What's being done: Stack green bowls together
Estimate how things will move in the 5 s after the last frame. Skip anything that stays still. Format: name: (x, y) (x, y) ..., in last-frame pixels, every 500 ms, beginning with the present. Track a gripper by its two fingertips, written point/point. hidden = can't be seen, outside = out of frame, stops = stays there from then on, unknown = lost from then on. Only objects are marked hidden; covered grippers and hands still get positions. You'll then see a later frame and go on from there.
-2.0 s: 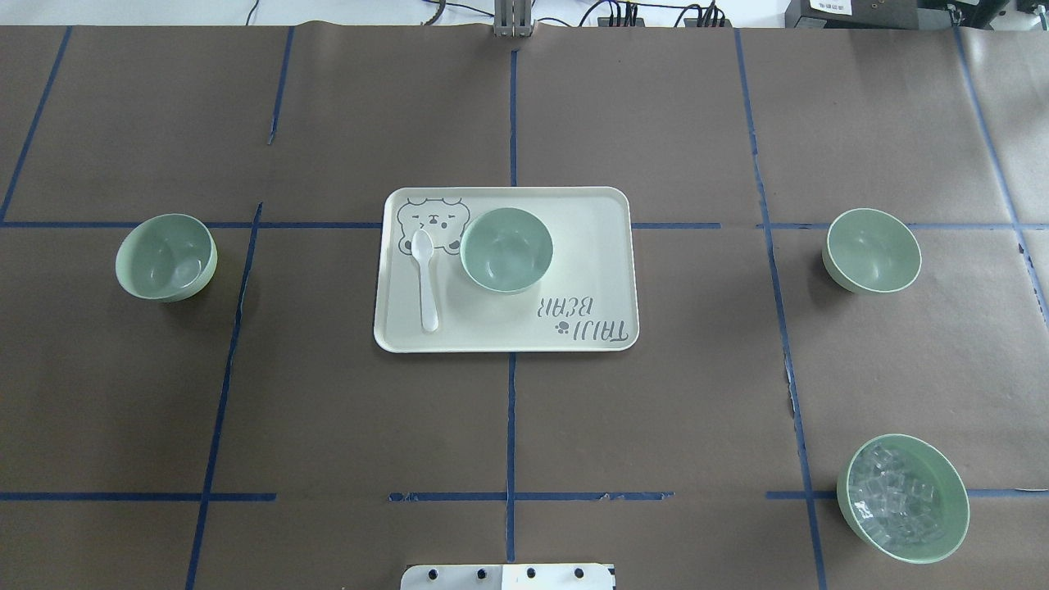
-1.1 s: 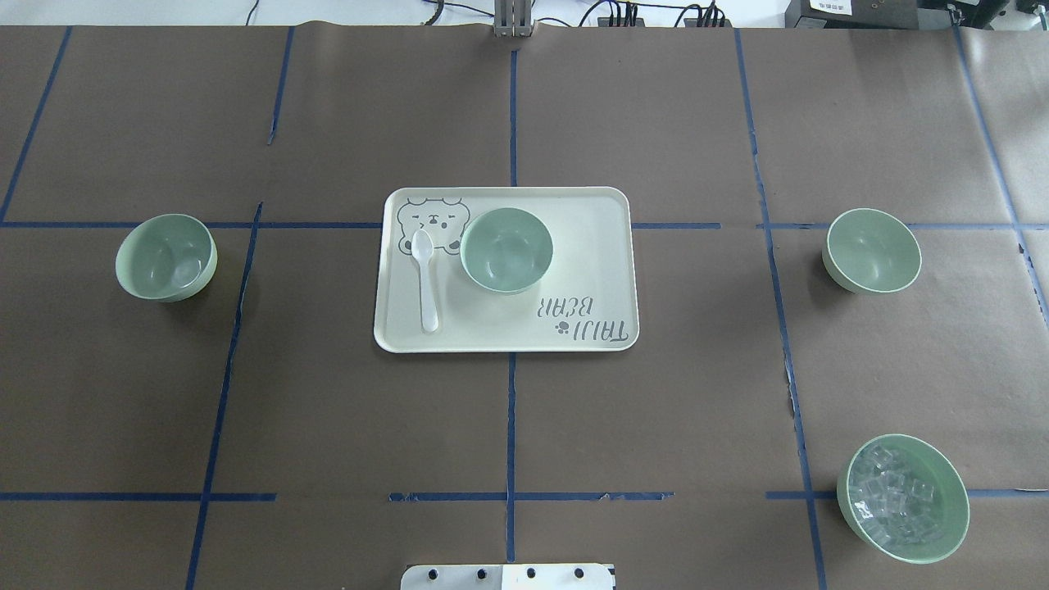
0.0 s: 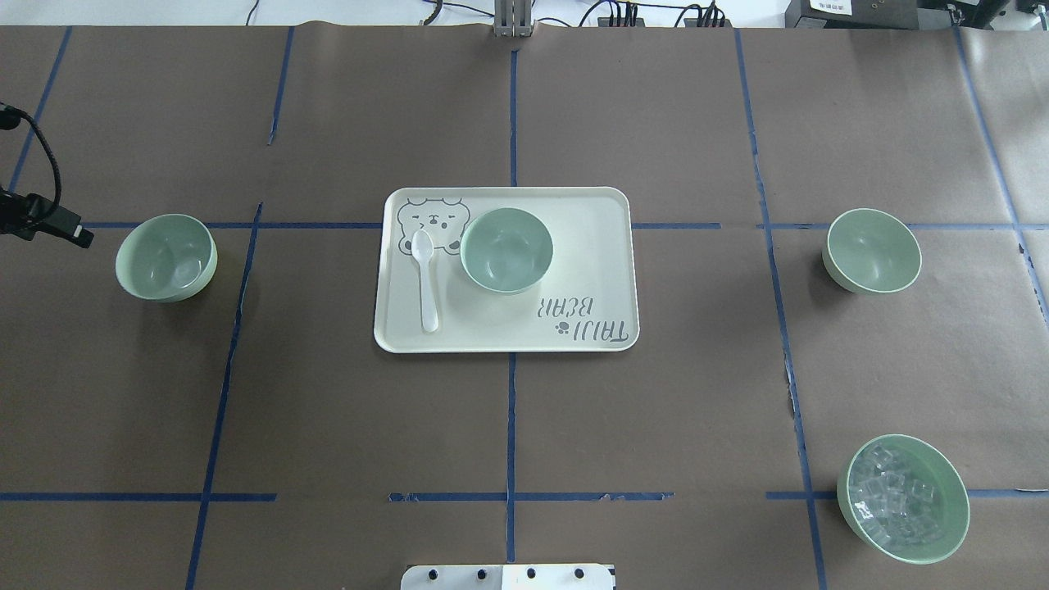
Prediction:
empty green bowl: (166, 257) (166, 257) (166, 258) (178, 254) (267, 220) (416, 214) (491, 218) (504, 228) (506, 238) stops
robot's left gripper: (33, 233)/(86, 241) (76, 238)/(126, 244) (106, 257)/(142, 261) (137, 260)/(139, 260) (220, 203)/(223, 203) (391, 229)/(393, 228) (450, 239)/(453, 238) (457, 246)/(460, 245) (460, 251)/(464, 249) (416, 244)/(467, 229) (343, 228)/(406, 215)
robot's right gripper: outside outside outside outside outside (1044, 253)/outside (1039, 251)/outside (1037, 249)/outside (1037, 251)/outside (1019, 252)/outside (911, 252)/(964, 244)

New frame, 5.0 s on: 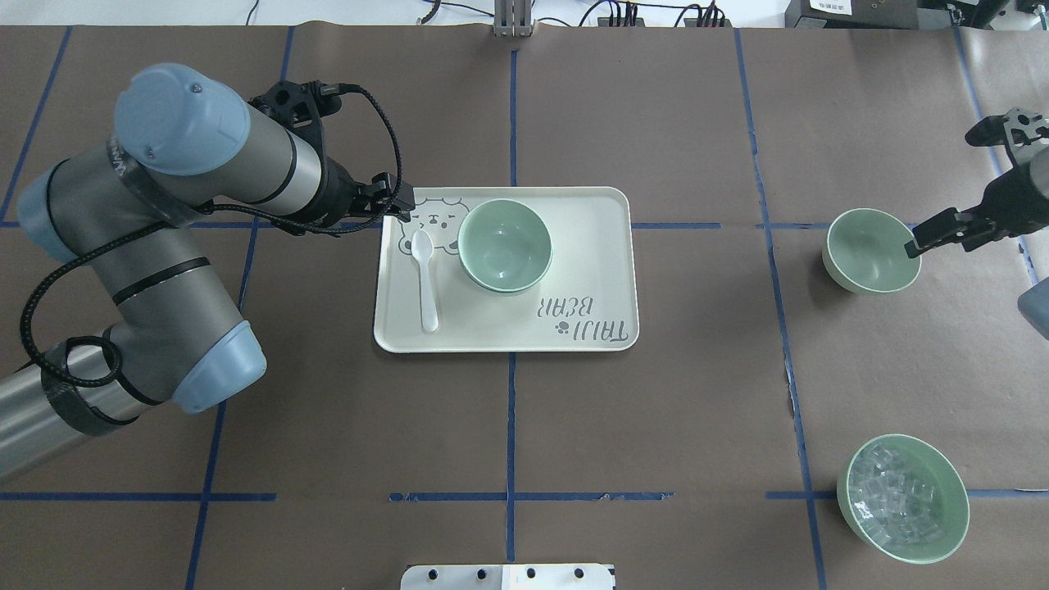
empty green bowl: (872, 251) (872, 251) (865, 246) (809, 228) (626, 205) (509, 233) (502, 236) (500, 232) (503, 232) (507, 240) (508, 243)
robot's left gripper: (342, 228)/(405, 215) (338, 228)/(401, 215) (337, 227)/(400, 214) (293, 198)/(357, 188) (145, 175)/(210, 180) (86, 167)/(152, 177) (84, 167)/(151, 176) (85, 166)/(152, 173) (84, 166)/(151, 173) (85, 165)/(152, 173) (54, 158)/(122, 170)
robot's right gripper: (904, 252)/(956, 245) (878, 253)/(924, 249) (889, 256)/(903, 255) (846, 230)/(849, 230) (659, 229)/(662, 230) (549, 264)/(552, 265) (544, 265)/(546, 266) (543, 259)/(546, 260) (544, 259)/(546, 260) (538, 255)/(561, 265) (589, 206)/(645, 232)

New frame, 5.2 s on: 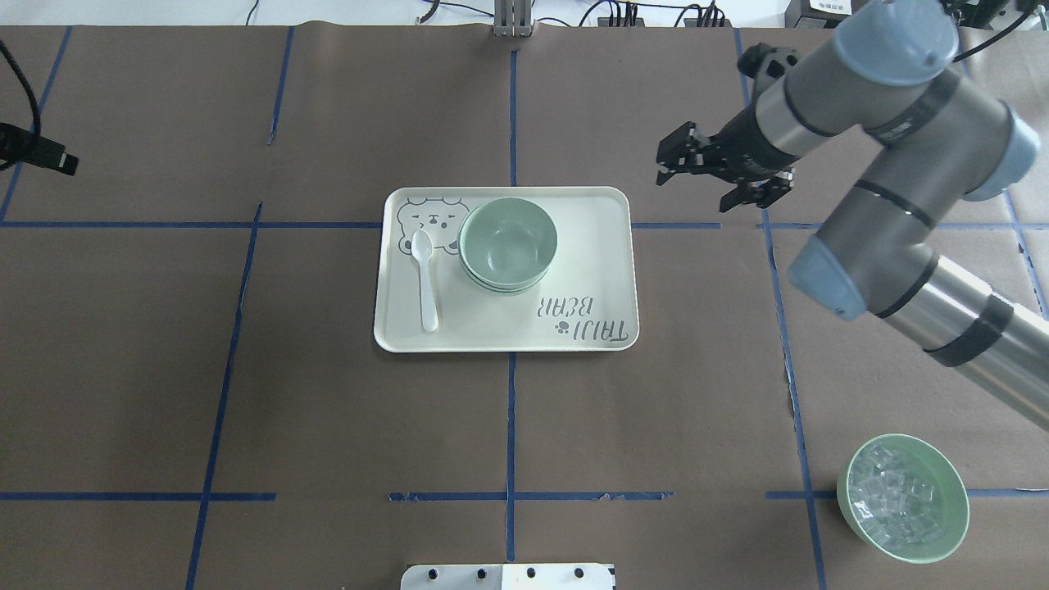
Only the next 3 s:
robot's left gripper: (3, 149)/(70, 166) outside outside outside outside outside outside
robot's right gripper: (658, 187)/(714, 211) (907, 165)/(965, 166) outside outside outside stops

